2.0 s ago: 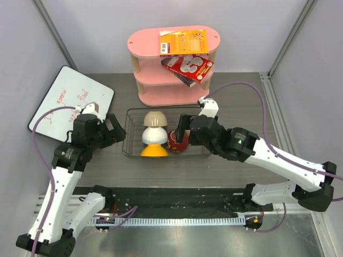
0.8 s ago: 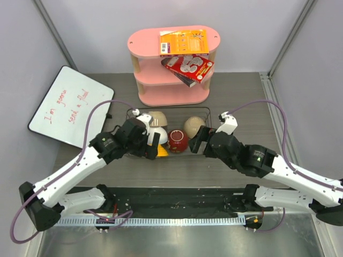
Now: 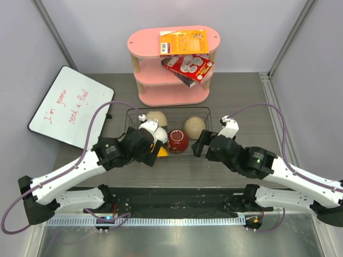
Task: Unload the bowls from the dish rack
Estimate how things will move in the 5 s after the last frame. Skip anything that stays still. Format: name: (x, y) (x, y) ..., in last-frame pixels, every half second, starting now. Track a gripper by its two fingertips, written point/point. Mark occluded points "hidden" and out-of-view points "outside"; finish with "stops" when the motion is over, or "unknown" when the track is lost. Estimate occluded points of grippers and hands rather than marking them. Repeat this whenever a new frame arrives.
robot's left gripper: (136, 147)/(154, 156) (132, 147)/(150, 156) (133, 147)/(149, 156) (138, 148)/(150, 156) (142, 149)/(151, 156) (146, 152)/(150, 155) (147, 153)/(148, 153) (141, 146)/(155, 155) (142, 144)/(154, 155) (147, 142)/(157, 153) (145, 142)/(155, 154)
robot's right gripper: (193, 146)/(212, 149) (195, 146)/(214, 149) (197, 145)/(216, 148) (197, 145)/(216, 149) (197, 145)/(216, 149) (197, 147)/(216, 150) (197, 147)/(216, 150) (194, 151)/(213, 153) (192, 150)/(211, 153) (186, 140)/(205, 142) (182, 140)/(201, 142)

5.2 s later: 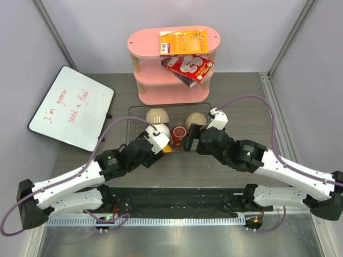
beige bowl: (196, 123) (196, 123) (196, 122) (197, 122) (197, 122) (197, 122) (197, 122) (197, 122) (197, 122) (198, 125) (199, 130)
robot's left gripper: (145, 142)/(155, 154) (143, 142)/(152, 153) (148, 148)/(151, 152) (148, 148)/(149, 150) (145, 143)/(155, 152) (146, 143)/(155, 153) (146, 142)/(155, 151) (146, 142)/(155, 150) (147, 141)/(154, 149) (146, 138)/(153, 146) (148, 138)/(150, 140)
robot's right gripper: (183, 140)/(202, 142) (185, 140)/(204, 142) (187, 141)/(205, 143) (187, 142)/(205, 144) (185, 145)/(204, 146) (182, 138)/(200, 140) (170, 141)/(188, 142) (166, 141)/(179, 142) (168, 142)/(174, 143) (167, 148)/(167, 148) (166, 151)/(166, 151)

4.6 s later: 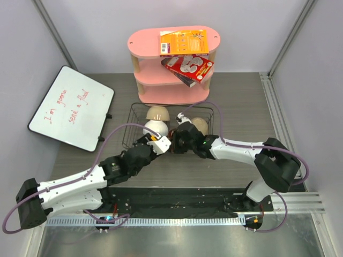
yellow bowl: (158, 143) (159, 144) (163, 146) (165, 147) (159, 134) (136, 111) (123, 116) (123, 128) (126, 133) (129, 135) (130, 136)
white bowl: (156, 129) (156, 128) (157, 135) (156, 142) (156, 144) (156, 145) (156, 145) (156, 145) (159, 145) (163, 146) (164, 147)
red bowl: (180, 139) (180, 143) (181, 145) (181, 146) (180, 147) (180, 147) (180, 147) (180, 147) (183, 148) (187, 149) (188, 149)
beige bowl: (158, 114) (159, 114) (160, 119) (160, 123) (160, 125) (160, 125) (160, 125) (160, 125) (163, 125) (166, 126) (167, 127)
beige bowl: (198, 127) (199, 131) (200, 134) (200, 135) hidden (199, 136) (199, 136) (199, 136) (202, 137) (206, 138) (207, 137)
wire dish rack: (169, 128) (170, 132) (171, 134) (171, 136) (170, 136) (169, 137) (169, 137) (169, 137) (173, 138) (177, 139) (178, 139)
robot's left gripper: (146, 137)/(154, 145) (148, 139)/(148, 139) (149, 140)/(149, 141) (154, 142)/(155, 143) (143, 132)/(144, 133) (126, 114)/(127, 114) (105, 118)/(106, 118) (114, 136)/(114, 136) (116, 141)/(117, 141) (120, 142)/(121, 142) (120, 143)/(121, 142)
robot's right gripper: (166, 150)/(166, 150) (167, 154)/(167, 154) (167, 158)/(170, 158) (168, 159)/(175, 159) (166, 150)/(176, 150) (180, 132)/(190, 133) (187, 136)/(197, 137) (189, 138)/(200, 139) (198, 142)/(198, 142) (213, 139)/(213, 139) (219, 127)/(219, 127)

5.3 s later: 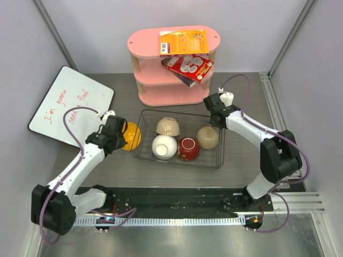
robot's left gripper: (120, 143)/(121, 143) (122, 144)/(123, 144) (119, 144)/(125, 142) (113, 142)/(122, 138) (116, 138)/(118, 137) (110, 134)/(116, 131) (131, 119)/(143, 118) (135, 123)/(148, 128) (147, 128)/(158, 135) (149, 129)/(159, 137) (151, 125)/(161, 133)
robot's right gripper: (219, 123)/(219, 123) (218, 116)/(218, 116) (217, 99)/(224, 101) (215, 104)/(223, 106) (216, 108)/(224, 110) (215, 113)/(222, 115) (207, 118)/(216, 121) (193, 137)/(203, 139) (186, 142)/(197, 144) (186, 144)/(197, 146) (187, 150)/(198, 152)

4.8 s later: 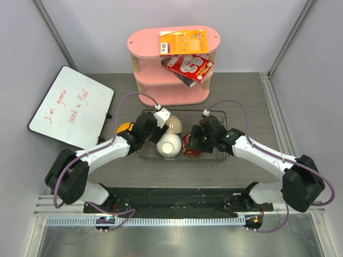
robot's left gripper: (151, 125)/(160, 133) (152, 124)/(161, 132) (160, 129)/(163, 131) (163, 131)/(163, 131) (159, 122)/(169, 131) (153, 122)/(164, 131) (153, 122)/(161, 131) (156, 122)/(162, 129) (159, 125)/(160, 126) (146, 120)/(160, 131) (149, 119)/(162, 129)
robot's right gripper: (187, 147)/(197, 150) (186, 153)/(196, 155) (188, 157)/(192, 158) (187, 157)/(192, 158) (184, 157)/(192, 158) stops

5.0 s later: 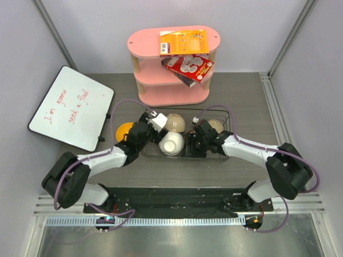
beige bowl: (174, 123) (174, 123) (176, 123) (179, 123) (182, 125) (185, 126) (185, 126) (185, 126) (185, 125) (185, 123) (185, 122)
robot's left gripper: (149, 119)/(162, 129) (154, 119)/(165, 130) (156, 117)/(168, 126) (156, 116)/(169, 125) (156, 113)/(169, 122) (157, 114)/(171, 123) (155, 111)/(169, 121) (149, 106)/(165, 114) (147, 107)/(163, 115) (144, 107)/(160, 114) (144, 107)/(160, 113)
robot's right gripper: (182, 157)/(190, 158) (181, 157)/(190, 158) (181, 157)/(190, 158) (181, 157)/(189, 158) (182, 153)/(191, 154) (184, 133)/(196, 134) (194, 133)/(208, 132) (189, 140)/(206, 135) (191, 142)/(205, 136) (193, 136)/(205, 128) (190, 130)/(201, 123)

